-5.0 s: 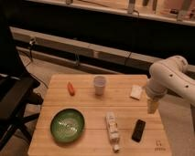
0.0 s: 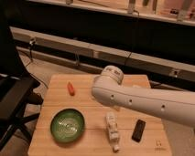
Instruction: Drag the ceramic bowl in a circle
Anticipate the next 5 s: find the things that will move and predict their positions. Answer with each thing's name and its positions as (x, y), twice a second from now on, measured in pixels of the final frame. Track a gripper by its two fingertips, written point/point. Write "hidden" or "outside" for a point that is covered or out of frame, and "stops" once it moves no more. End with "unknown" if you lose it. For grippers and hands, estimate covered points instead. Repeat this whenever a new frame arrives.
robot's right gripper: (116, 110)/(94, 100) (112, 109)/(90, 103) (109, 108)/(86, 105) (105, 109)/(82, 108) (102, 110)/(79, 111) (98, 111)/(76, 114) (96, 113)/(75, 117) (95, 114)/(74, 120) (94, 114)/(74, 121) stops

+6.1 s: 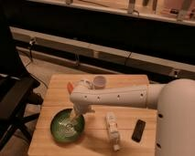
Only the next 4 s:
green ceramic bowl: (68, 126) (68, 124) (69, 123) (69, 121) (69, 120) (70, 118) (70, 117) (71, 115) (71, 114)
robot's right gripper: (92, 113)/(73, 122) (90, 115)/(75, 121) (87, 117)/(83, 119) (86, 118)/(82, 119) (85, 114)/(84, 114) (86, 113)/(85, 113) (86, 109)/(85, 110) (86, 108)/(85, 109) (85, 107)/(84, 107)

